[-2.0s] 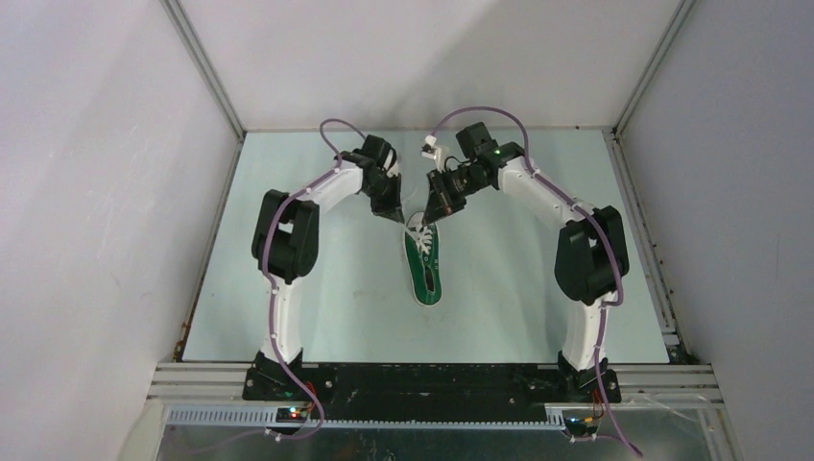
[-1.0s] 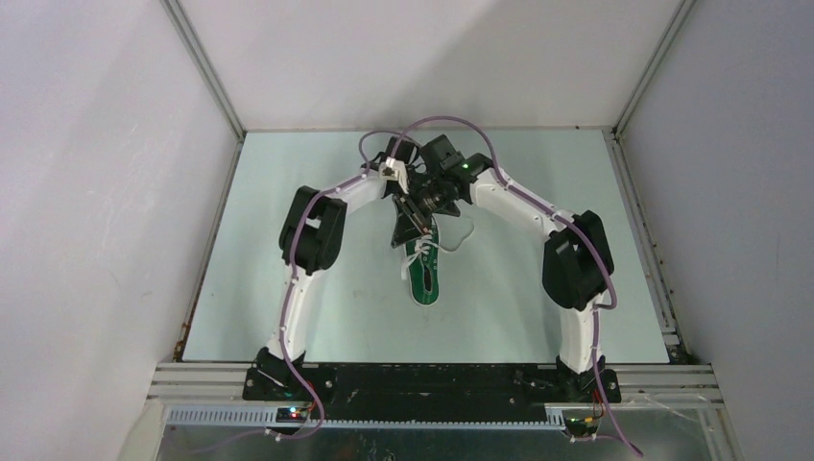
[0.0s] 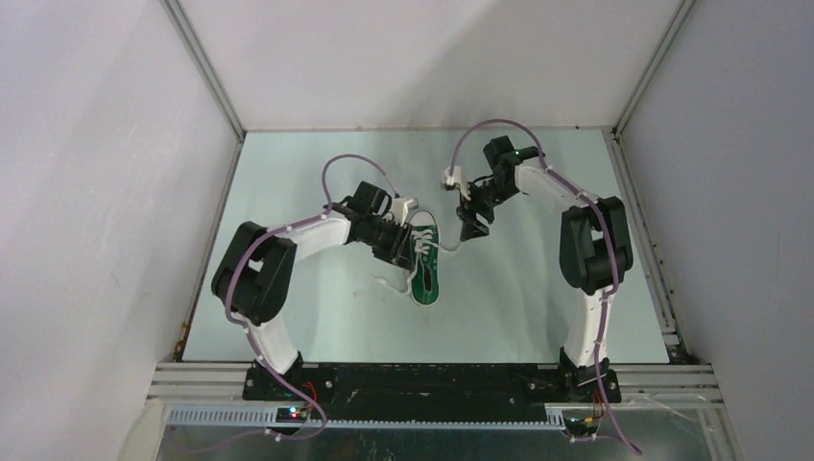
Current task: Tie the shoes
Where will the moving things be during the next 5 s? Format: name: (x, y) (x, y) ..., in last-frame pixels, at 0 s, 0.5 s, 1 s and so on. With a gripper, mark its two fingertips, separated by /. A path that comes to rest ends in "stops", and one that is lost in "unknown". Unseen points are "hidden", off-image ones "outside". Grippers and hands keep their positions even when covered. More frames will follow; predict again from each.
robot's left gripper: (407, 265)/(413, 267) (388, 261)/(395, 264) (386, 253)/(409, 262) (404, 261)/(420, 275) (409, 264)/(419, 281) (416, 265)/(416, 265) (375, 252)/(375, 252) (345, 256)/(345, 256) (408, 239)/(415, 253) (420, 264)/(420, 264) (390, 247)/(390, 247)
robot's right gripper: (460, 239)/(460, 221) (460, 262)/(454, 242) (454, 252)/(454, 251) (459, 247)/(459, 247) (459, 249)/(459, 249) (463, 245)/(463, 245) (497, 251)/(497, 251) (516, 252)/(516, 252) (500, 259)/(500, 259) (495, 256)/(495, 256) (502, 254)/(502, 254)

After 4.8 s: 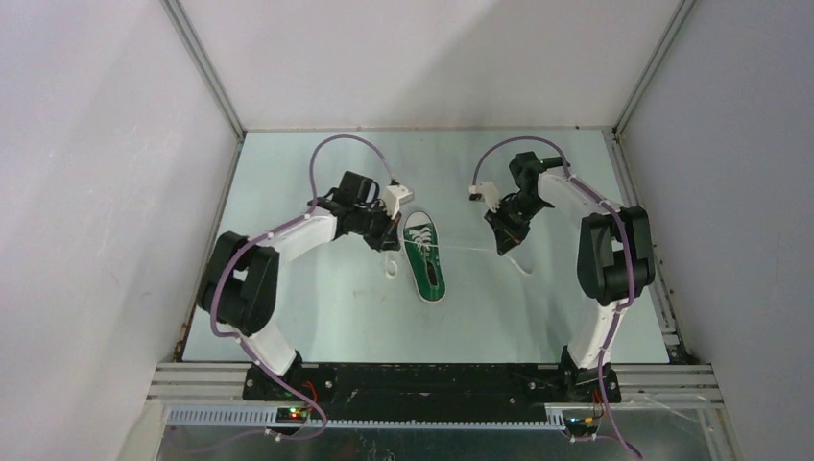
green sneaker with white laces: (424, 256) (409, 257) (397, 259) (397, 261) (398, 261) (399, 261) (401, 261) stops
robot's left gripper: (398, 247)/(398, 247) (371, 253)/(371, 253) (380, 264)/(380, 264) (394, 271)/(394, 271) (397, 271)/(397, 271) (391, 271)/(391, 271) (373, 275)/(373, 275) (372, 276)/(372, 276) (375, 279)/(375, 279) (385, 261)/(385, 261) (379, 243)/(389, 247)
robot's right gripper: (501, 253)/(501, 253) (522, 256)/(522, 256) (478, 247)/(492, 223) (427, 276)/(431, 264) (417, 290)/(421, 275) (423, 272)/(423, 272) (479, 258)/(479, 258) (489, 254)/(489, 254) (492, 250)/(492, 250) (494, 234)/(502, 229) (443, 229)/(448, 217)

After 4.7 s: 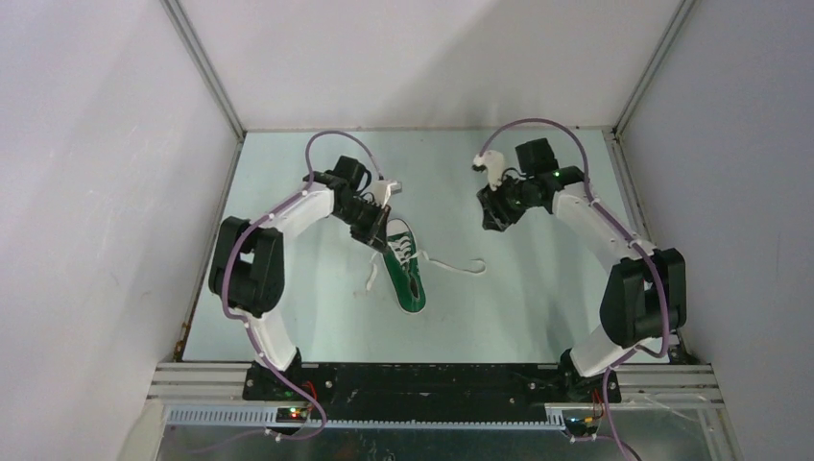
robot's left gripper: (387, 252)/(387, 252) (353, 225)/(368, 228) (306, 248)/(332, 235) (308, 257)/(329, 241) (310, 255)/(329, 240) (313, 264)/(329, 250) (313, 265)/(328, 251) (313, 265)/(328, 251) (313, 265)/(329, 251) (346, 242)/(364, 238) (382, 228)/(397, 238)
robot's right gripper: (483, 226)/(492, 217) (430, 231)/(434, 219) (374, 250)/(375, 241) (378, 261)/(378, 255) (373, 252)/(375, 248) (362, 253)/(363, 252) (372, 248)/(374, 245) (374, 254)/(375, 251) (377, 253)/(377, 253) (383, 235)/(383, 235) (402, 223)/(402, 223)

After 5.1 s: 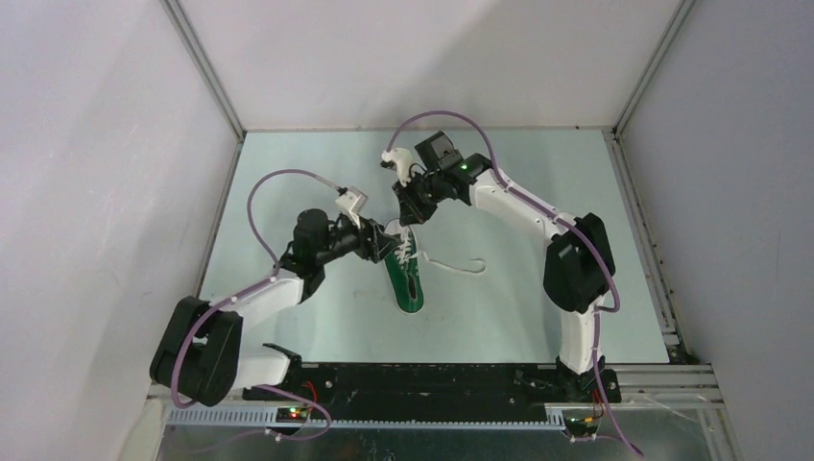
robot's left gripper: (384, 228)/(400, 239) (410, 223)/(418, 233) (412, 239)/(415, 244) (408, 249)/(409, 251) (407, 250)/(408, 250) (409, 252)/(409, 252) stops
robot's right gripper: (402, 223)/(402, 223) (413, 211)/(413, 211) (411, 212)/(411, 212) (411, 212)/(411, 212) (412, 212)/(412, 212) (427, 211)/(432, 208) (473, 253)/(487, 248) (480, 260)/(489, 257) (470, 228)/(470, 228) (416, 190)/(416, 190) (397, 195)/(397, 195)

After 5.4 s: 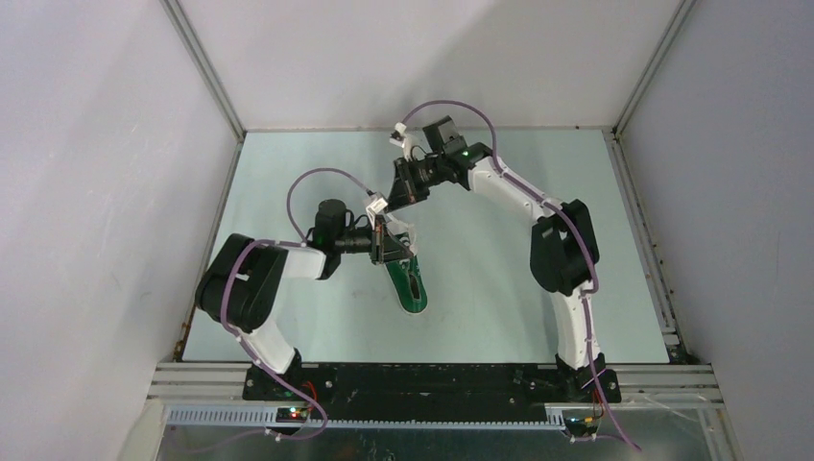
robot's right gripper: (386, 210)/(386, 210) (395, 219)/(395, 219) (410, 238)/(410, 238) (421, 254)/(421, 254) (434, 291)/(434, 291) (435, 281)/(435, 275) (415, 248)/(417, 246) (406, 253)/(408, 251) stops

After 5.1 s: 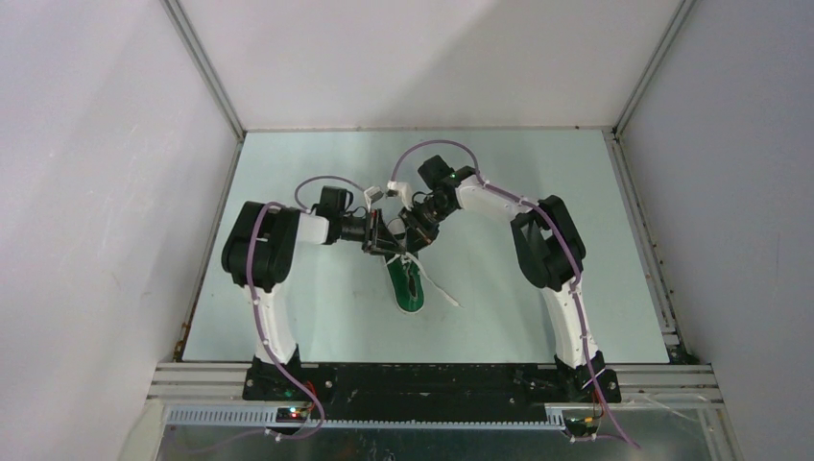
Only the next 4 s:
robot's right gripper: (407, 254)/(407, 254) (409, 250)/(409, 250) (410, 253)/(410, 253) (407, 252)/(407, 252) (407, 253)/(407, 253) (408, 251)/(408, 251) (407, 252)/(407, 252) (406, 252)/(408, 254) (429, 240)/(431, 241)

